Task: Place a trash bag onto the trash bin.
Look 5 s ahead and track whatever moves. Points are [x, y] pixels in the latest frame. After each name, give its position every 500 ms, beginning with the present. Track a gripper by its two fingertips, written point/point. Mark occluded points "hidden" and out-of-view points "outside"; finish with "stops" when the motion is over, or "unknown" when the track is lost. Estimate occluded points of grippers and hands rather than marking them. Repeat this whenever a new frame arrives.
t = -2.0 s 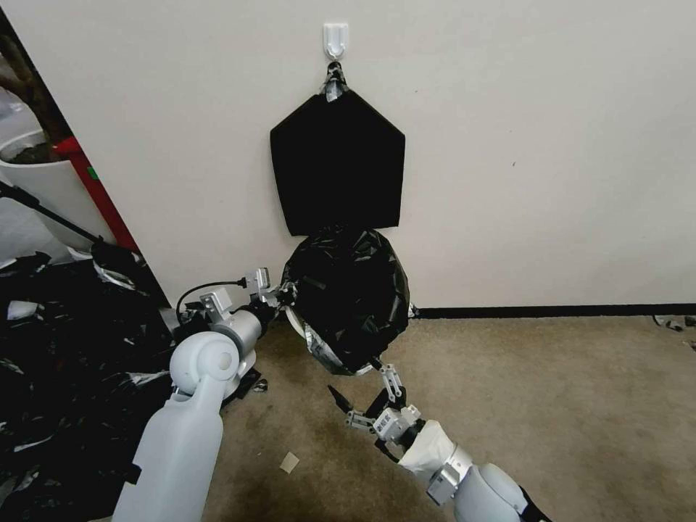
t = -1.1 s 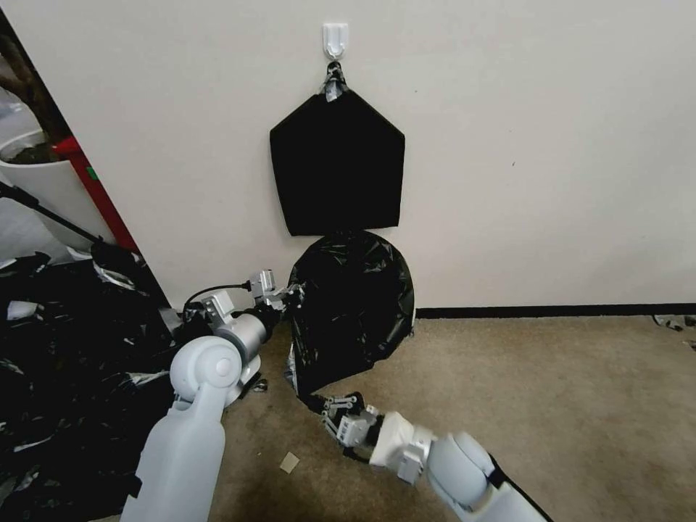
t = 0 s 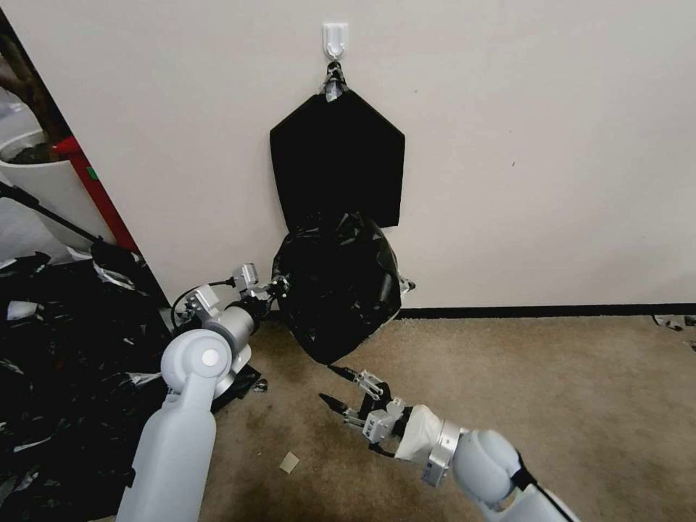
black trash bag: [336, 286] [327, 280] [320, 275] [322, 277] [325, 279] [326, 281] [329, 284] [332, 286] [339, 283] [338, 283] [333, 286]
white round trash bin: [340, 287] [334, 280] [330, 274] [332, 276] [335, 279] [336, 280] [339, 282] [342, 284] [349, 284] [346, 281] [338, 284]
robot's left gripper: [294, 270]/[295, 270] [281, 270]/[282, 270] [277, 267]/[278, 266] [280, 269]/[280, 269] [283, 271]/[284, 270] [282, 272]/[283, 271] [283, 272]/[284, 271] [288, 273]/[289, 272] [301, 281]/[302, 281] [296, 273]/[297, 272] [285, 263]/[286, 262]
robot's right gripper: [332, 370]/[323, 397] [341, 344]/[322, 370] [341, 345]/[322, 356] [325, 343]/[306, 355] [330, 345]/[301, 365] [323, 351]/[292, 366] [315, 344]/[297, 352] [301, 353]/[299, 354] [334, 336]/[334, 336] [336, 333]/[326, 339] [369, 373]/[354, 413]

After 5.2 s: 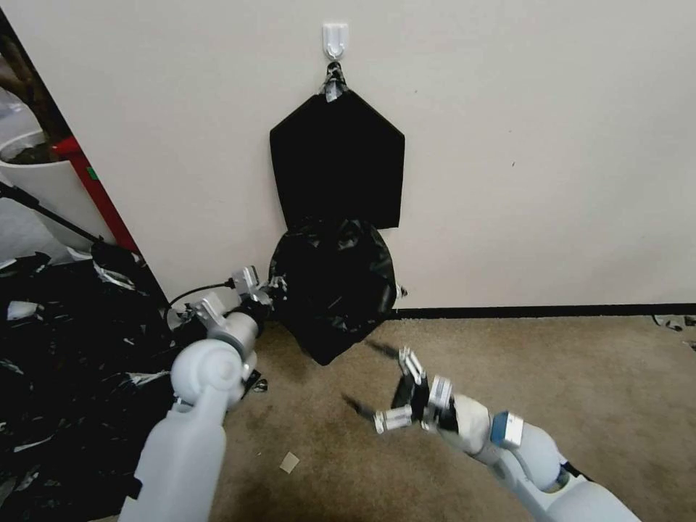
black trash bag: [332, 287] [352, 307] [373, 328] [394, 348] [398, 348] [397, 348] [391, 349] [366, 364] [356, 380] [353, 384] [351, 384]
white round trash bin: [335, 287] [355, 307] [375, 326] [395, 346] [399, 346] [399, 346] [392, 346] [366, 359] [356, 378] [353, 382] [350, 382]
robot's left gripper: [289, 270]/[291, 269] [320, 300]/[321, 300] [335, 310]/[336, 310] [347, 316]/[348, 316] [349, 313]/[350, 314] [353, 311]/[355, 312] [347, 311]/[349, 311] [314, 342]/[315, 341] [308, 367]/[312, 365] [282, 362]/[309, 352] [239, 242]/[290, 246]
robot's right gripper: [368, 334]/[344, 385] [361, 310]/[345, 308] [379, 323]/[379, 323] [399, 325]/[399, 325] [403, 327]/[402, 327] [398, 342]/[397, 342] [394, 329]/[389, 330] [383, 263]/[349, 282] [402, 262]/[353, 286] [421, 270]/[372, 287] [527, 260]/[468, 261]

